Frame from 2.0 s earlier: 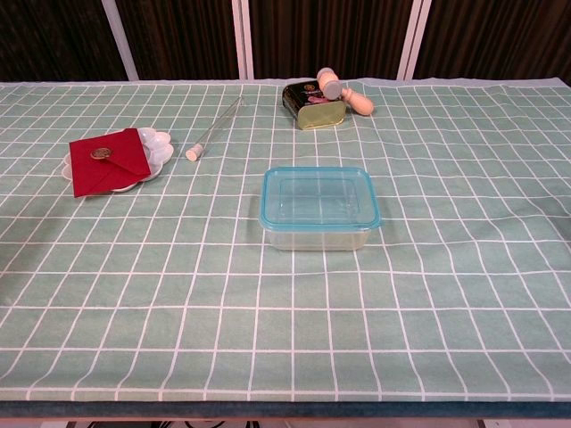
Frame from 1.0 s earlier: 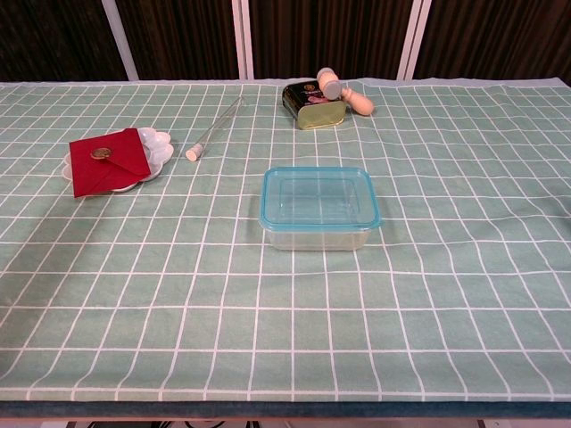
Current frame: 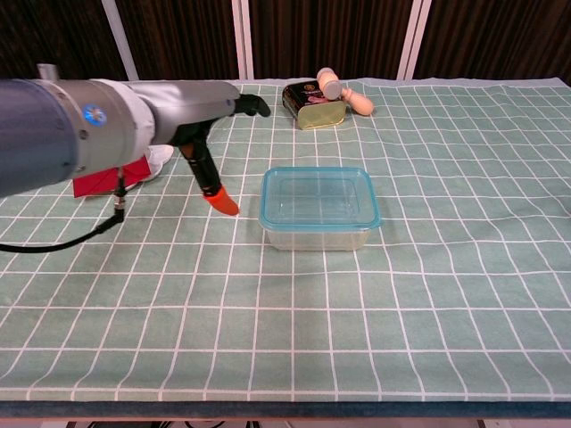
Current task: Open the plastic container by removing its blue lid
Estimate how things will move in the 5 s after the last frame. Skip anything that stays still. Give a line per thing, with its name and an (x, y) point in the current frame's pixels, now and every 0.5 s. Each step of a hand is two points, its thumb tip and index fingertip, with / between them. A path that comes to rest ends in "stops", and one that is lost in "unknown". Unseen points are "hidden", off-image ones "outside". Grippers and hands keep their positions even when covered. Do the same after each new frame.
blue plastic lid: (319, 197) (323, 196) (338, 191) (336, 183) (341, 180) (343, 173) (318, 170) (319, 212) (332, 218) (339, 226) (338, 230)
clear plastic container: (319, 212) (322, 209) (336, 197) (335, 196) (340, 194) (342, 186) (317, 185) (318, 226) (330, 233) (337, 241) (337, 244)
left robot hand: (237, 212)/(269, 114) (285, 233)/(305, 142) (310, 240)/(324, 150) (317, 233)/(330, 147) (325, 229)/(335, 147) (330, 217)/(342, 142) (295, 215)/(331, 140) (281, 252)/(343, 181) (292, 259)/(357, 187) (296, 268)/(364, 195) (295, 271)/(362, 198)
right robot hand: outside outside outside outside outside outside outside outside (401, 309)/(384, 187) (378, 298)/(369, 179) (371, 284)/(371, 167)

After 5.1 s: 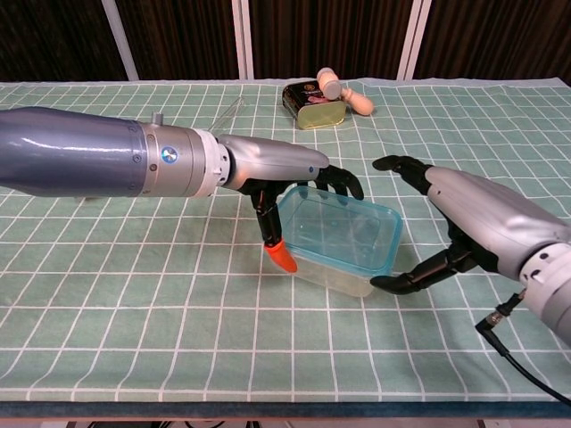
blue plastic lid: (337, 230) (338, 232) (336, 225) (338, 225) (338, 227) (336, 227) (334, 225) (333, 221) (335, 220) (339, 222) (344, 218)
left robot hand: (294, 271)/(361, 199) (295, 273)/(362, 201) (295, 271)/(360, 200) (298, 272)/(362, 202) (300, 272)/(362, 202) (298, 273)/(360, 201) (293, 274)/(359, 199) (293, 272)/(361, 195) (296, 275)/(366, 195) (300, 278)/(369, 197) (305, 276)/(373, 188)
right robot hand: (371, 281)/(373, 164) (367, 279)/(375, 162) (367, 265)/(382, 147) (372, 265)/(386, 142) (374, 269)/(385, 144) (374, 268)/(387, 147) (370, 265)/(385, 145) (363, 260)/(379, 138) (358, 257)/(374, 135) (354, 256)/(371, 134) (352, 251)/(368, 181)

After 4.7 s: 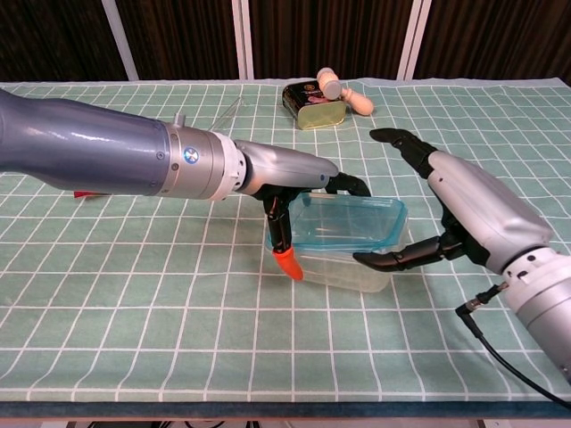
blue plastic lid: (340, 222) (346, 215) (348, 215) (348, 222) (353, 216) (359, 211) (374, 191) (374, 178) (397, 157) (462, 133) (499, 203)
clear plastic container: (338, 243) (344, 238) (344, 238) (344, 246) (344, 240) (345, 238) (350, 225) (339, 229) stops
left robot hand: (301, 279)/(369, 197) (308, 275)/(375, 183) (311, 270)/(377, 187) (306, 274)/(373, 195) (305, 267)/(373, 186) (300, 267)/(373, 187) (294, 238)/(365, 154) (278, 204)/(347, 115) (249, 167)/(315, 71) (209, 139)/(269, 37) (124, 146)/(179, 35)
right robot hand: (353, 255)/(370, 134) (351, 249)/(367, 213) (354, 248)/(374, 229) (357, 254)/(386, 243) (367, 248)/(402, 241) (377, 236)/(411, 237) (383, 221)/(415, 230) (379, 209)/(411, 222) (401, 163)/(433, 176) (462, 132)/(492, 141) (509, 202)/(507, 124)

